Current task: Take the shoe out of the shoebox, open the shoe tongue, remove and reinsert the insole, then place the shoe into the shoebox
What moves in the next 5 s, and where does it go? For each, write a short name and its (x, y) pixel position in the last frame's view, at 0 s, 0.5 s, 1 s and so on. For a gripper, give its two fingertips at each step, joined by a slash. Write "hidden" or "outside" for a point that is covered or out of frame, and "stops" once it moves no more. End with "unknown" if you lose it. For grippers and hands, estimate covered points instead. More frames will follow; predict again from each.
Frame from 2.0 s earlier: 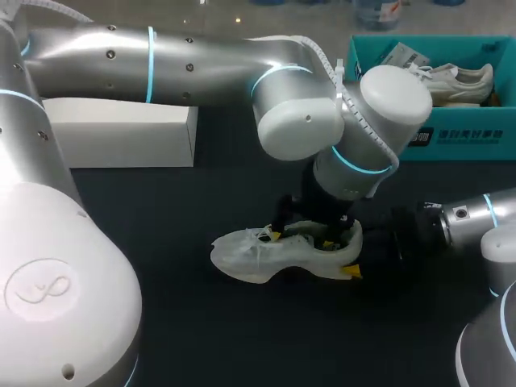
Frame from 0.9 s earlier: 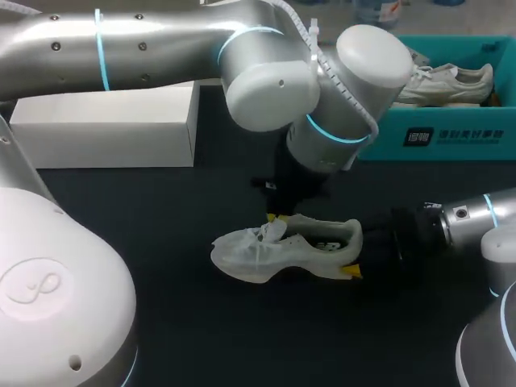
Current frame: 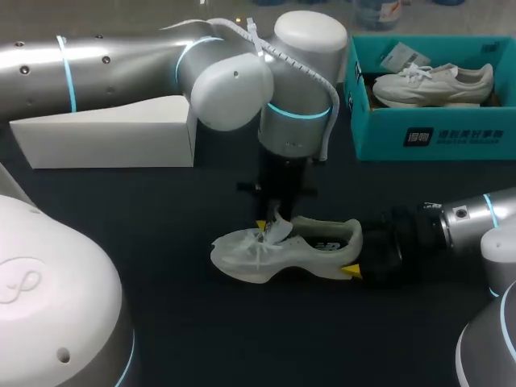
robot's left gripper: (262, 229)/(275, 230) (250, 226)/(252, 226) (240, 237)/(243, 237) (235, 214)/(268, 221) (238, 197)/(274, 222) (255, 190)/(273, 227) (283, 210)/(287, 236) (310, 232)/(310, 232) (319, 229)/(319, 229) (312, 249)/(312, 250) (310, 249)/(311, 254)

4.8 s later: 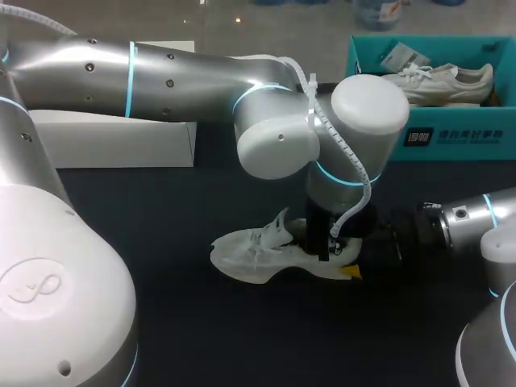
robot's left gripper: (310, 254)/(310, 254) (310, 244)/(310, 255) (307, 251)/(306, 260) (304, 254)/(304, 254) (307, 248)/(307, 248) (302, 233)/(302, 234) (303, 235)/(303, 235) (306, 247)/(306, 247) (304, 257)/(304, 258) (307, 249)/(306, 262) (304, 254)/(303, 267)

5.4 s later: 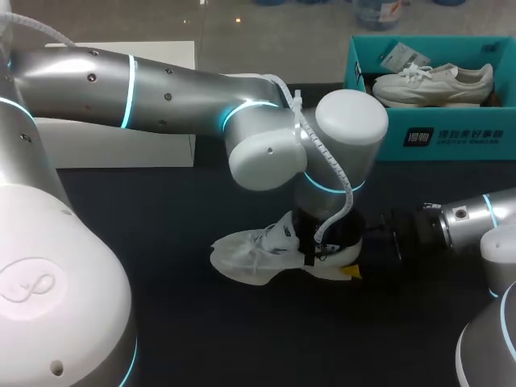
blue insole: (292, 252) (292, 252) (292, 248) (291, 245) (293, 245) (296, 246) (297, 247) (298, 247) (300, 247) (317, 218) (339, 182)
robot's left gripper: (302, 260)/(302, 262) (302, 258)/(302, 259) (303, 246)/(303, 247) (296, 237)/(296, 239) (301, 241)/(301, 243) (312, 238)/(312, 244) (313, 245)/(313, 255) (317, 243)/(317, 252) (325, 236)/(326, 250) (335, 229)/(335, 232) (355, 159)/(356, 161)

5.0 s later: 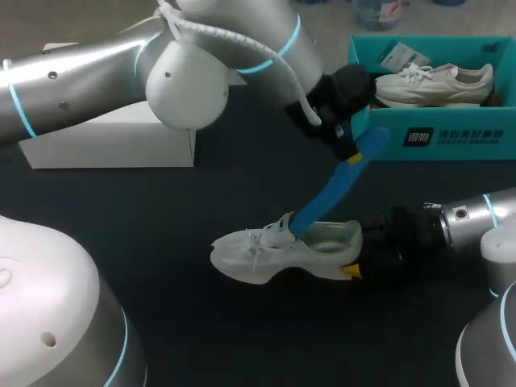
blue insole: (339, 182) (335, 118) (324, 114) (306, 87) (292, 76) (278, 69) (265, 62) stops
robot's left gripper: (355, 159)/(356, 161) (346, 82)/(347, 84) (334, 79)/(335, 80) (318, 45)/(318, 45) (278, 17)/(278, 16) outside stops
robot's right gripper: (342, 269)/(338, 239) (342, 269)/(338, 239) (342, 269)/(338, 239) (342, 269)/(338, 239) (342, 269)/(338, 239) (342, 269)/(338, 239) (342, 272)/(338, 237) (353, 268)/(348, 232) (367, 262)/(359, 225) (365, 256)/(356, 219) (369, 252)/(361, 214)

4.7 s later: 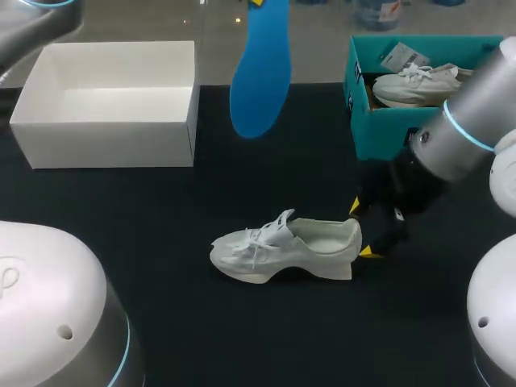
white sneaker: (287, 249) (287, 249) (287, 249) (287, 249) (287, 249) (287, 249) (287, 249) (287, 249) (289, 250) (299, 252) (311, 227)
blue insole: (262, 60) (262, 60) (262, 60) (259, 56) (257, 50) stops
robot's right gripper: (364, 255)/(355, 218) (374, 250)/(366, 212) (379, 247)/(372, 208) (378, 247)/(372, 208) (375, 242)/(369, 203) (348, 226)/(344, 189) (331, 231)/(326, 198) (328, 240)/(323, 209) (325, 243)/(323, 232) (328, 225)/(328, 224) (346, 199)/(345, 197)

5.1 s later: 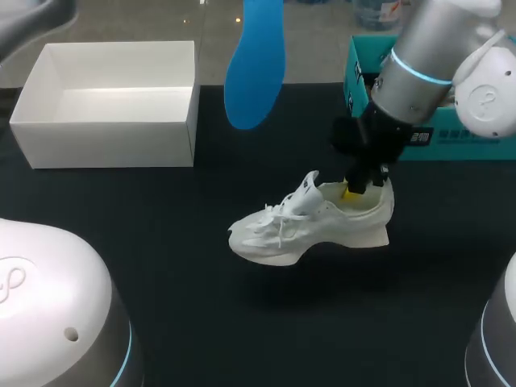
white sneaker: (314, 222) (322, 222) (330, 222) (338, 222) (340, 217) (343, 212) (338, 223) (332, 237) (327, 250) (323, 256) (323, 256)
robot's right gripper: (347, 199)/(346, 197) (351, 199)/(350, 197) (367, 223)/(368, 221) (377, 224)/(379, 223) (371, 223)/(373, 222) (375, 226)/(378, 226) (375, 241)/(377, 241) (369, 257)/(372, 257) (353, 276)/(355, 277) (333, 278)/(356, 282) (329, 250)/(372, 257)

